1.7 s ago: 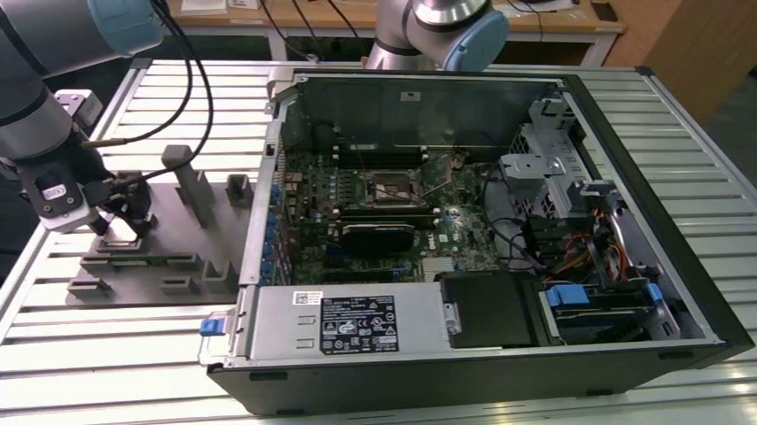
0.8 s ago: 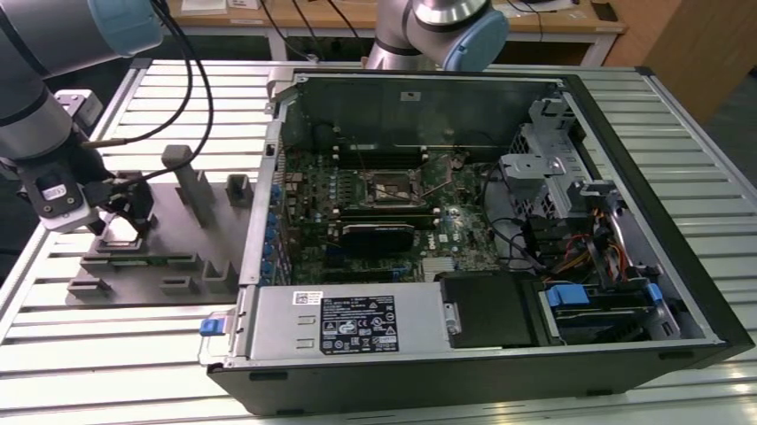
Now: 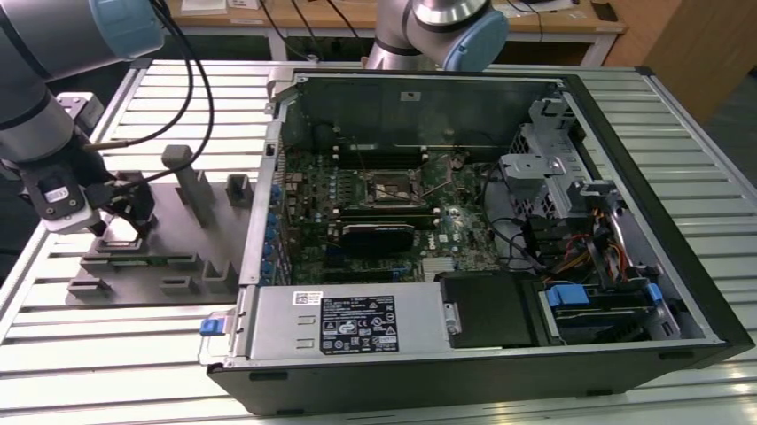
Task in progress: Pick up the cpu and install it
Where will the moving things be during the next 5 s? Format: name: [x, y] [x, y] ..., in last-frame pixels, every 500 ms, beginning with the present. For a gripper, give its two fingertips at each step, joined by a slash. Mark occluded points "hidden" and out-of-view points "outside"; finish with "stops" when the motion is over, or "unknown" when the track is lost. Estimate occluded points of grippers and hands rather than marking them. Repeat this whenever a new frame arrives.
silver square CPU: [123, 231] [123, 231] [123, 231] [123, 231] [123, 231] [123, 231] [123, 231] [121, 229] [119, 226] [116, 223] [113, 220]

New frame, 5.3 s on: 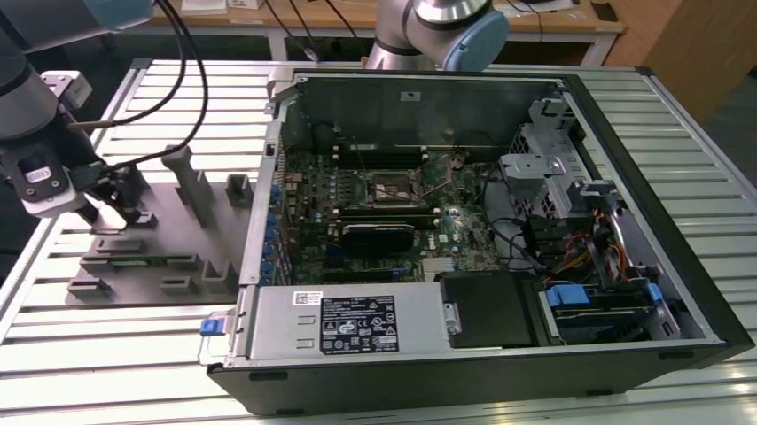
silver square CPU: [110, 217] [107, 213] [103, 209] [98, 204] [94, 200] [91, 195] [87, 190] [83, 186] [80, 182] [76, 178] [72, 173]
gripper: [134, 220]/[101, 220] [131, 215]/[98, 216] [128, 211]/[94, 211] [124, 206]/[90, 206] [121, 201]/[86, 201] [118, 197]/[82, 197] [114, 192]/[78, 192] [111, 187]/[75, 188] [108, 183]/[71, 183] [105, 179]/[68, 179] [102, 175]/[64, 175]

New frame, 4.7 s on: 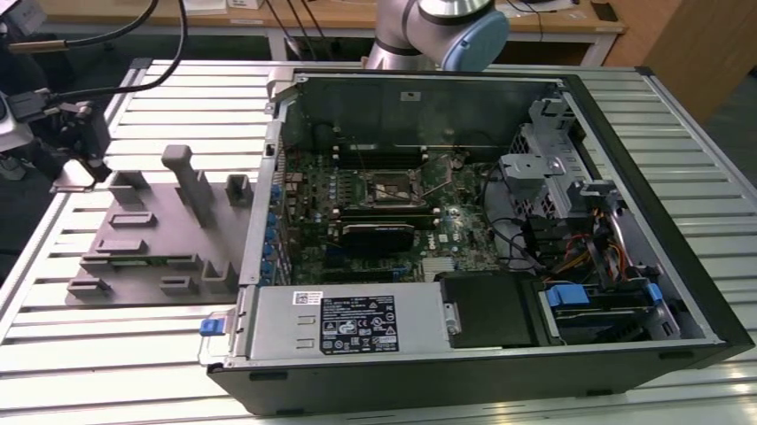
silver square CPU: [74, 176] [70, 171] [65, 166] [61, 161] [56, 156] [52, 149] [46, 143] [40, 136] [35, 129] [31, 123] [26, 117]
gripper: [104, 177]/[66, 177] [101, 173]/[63, 173] [96, 165]/[57, 165] [92, 160]/[53, 161] [88, 155]/[48, 155] [85, 150]/[44, 150] [80, 144]/[39, 144] [76, 138]/[34, 138] [71, 131]/[28, 131] [67, 124]/[23, 125] [62, 117]/[18, 118]

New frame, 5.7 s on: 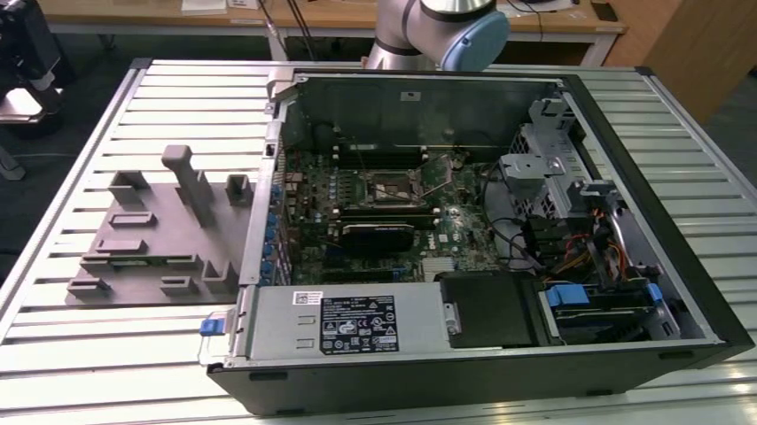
silver square CPU: [19, 106] [14, 99] [15, 98] [19, 98] [25, 98] [31, 98] [38, 98] [45, 98] [52, 98] [59, 98] [67, 98]
gripper: [55, 106]/[10, 107] [51, 100]/[5, 100] [51, 99]/[5, 100] [54, 99]/[8, 100] [59, 99]/[14, 100] [66, 99]/[20, 100] [73, 99]/[27, 100] [79, 99]/[33, 100] [85, 99]/[40, 100] [92, 99]/[47, 100] [99, 99]/[54, 100]

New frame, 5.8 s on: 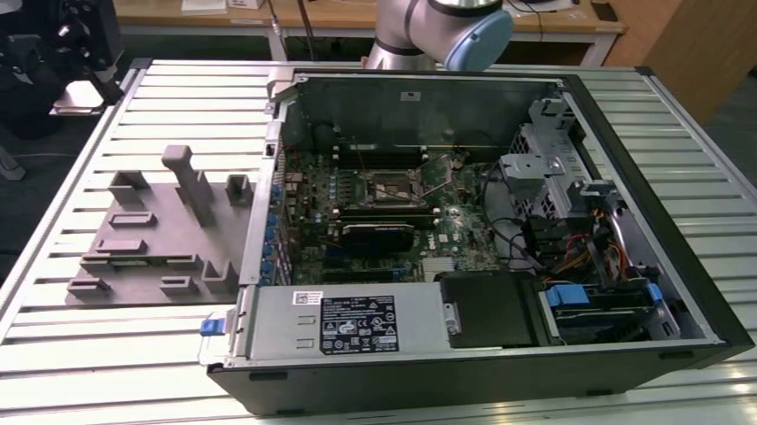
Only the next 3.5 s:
silver square CPU: [79, 98] [88, 98] [97, 98] [106, 98] [114, 98] [122, 97] [130, 97] [138, 97]
gripper: [113, 99]/[67, 100] [121, 99]/[76, 100] [130, 99]/[85, 100] [137, 99]/[92, 100] [145, 99]/[100, 100] [153, 99]/[107, 100] [160, 99]/[115, 100] [167, 99]/[122, 100]

